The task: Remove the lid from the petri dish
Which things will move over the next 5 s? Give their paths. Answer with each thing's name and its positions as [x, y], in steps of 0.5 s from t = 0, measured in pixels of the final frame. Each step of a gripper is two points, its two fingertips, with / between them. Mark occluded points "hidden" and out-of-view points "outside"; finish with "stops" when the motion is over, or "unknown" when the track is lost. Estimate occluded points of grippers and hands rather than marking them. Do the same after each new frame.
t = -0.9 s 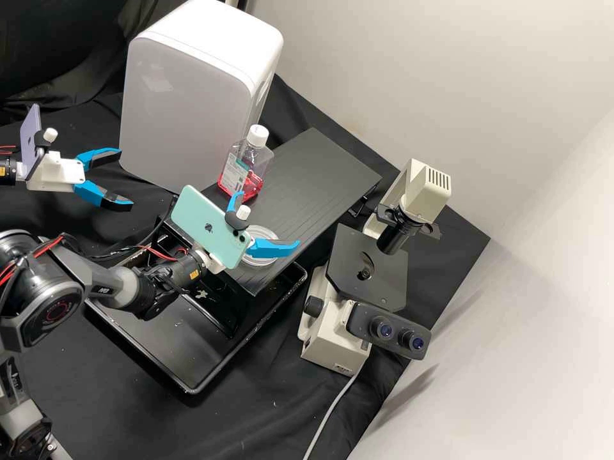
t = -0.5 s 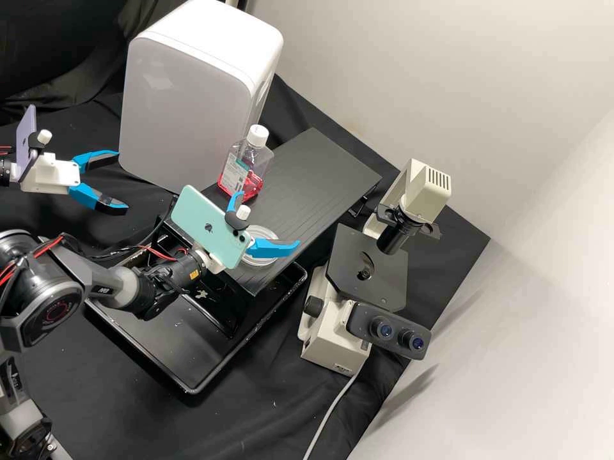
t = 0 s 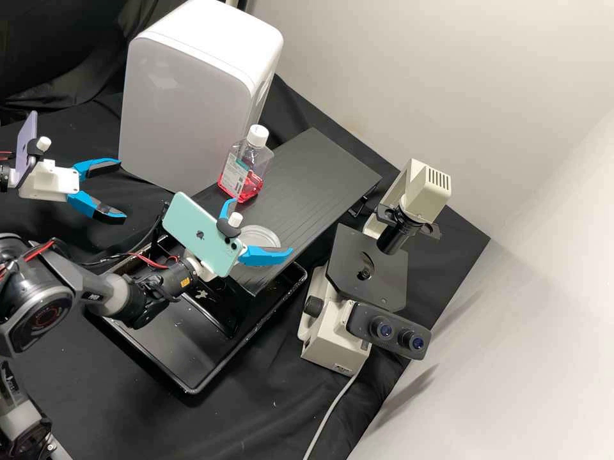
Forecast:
left gripper: [121, 162]/[127, 218] [122, 169]/[125, 226] [123, 174]/[124, 231] [124, 176]/[123, 234] [123, 178]/[122, 237] stops
right gripper: [236, 200]/[293, 250] [233, 212]/[288, 264] [229, 219]/[284, 271] [230, 214]/[285, 265] [236, 212]/[290, 265] [239, 212]/[293, 265] [238, 214]/[292, 267] [239, 215]/[293, 267] [243, 216]/[292, 263] [247, 218]/[290, 259] [250, 219]/[288, 256]

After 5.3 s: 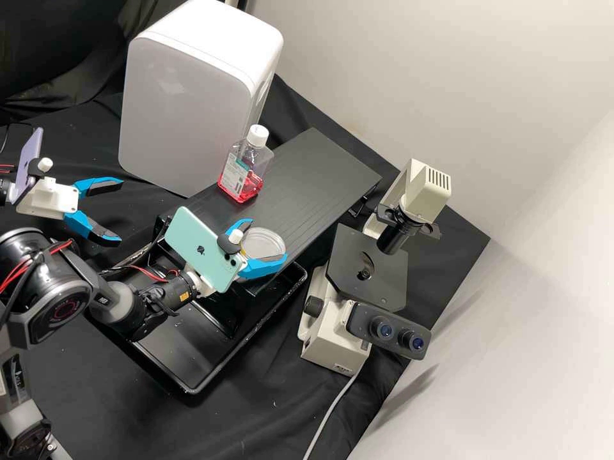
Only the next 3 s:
clear petri dish lid: [262, 247] [254, 234] [246, 221] [239, 214] [235, 216] stops
right gripper: [252, 220]/[287, 255] [243, 208]/[279, 241] [234, 195]/[271, 228] [227, 188]/[265, 220] [222, 190]/[261, 220] stops

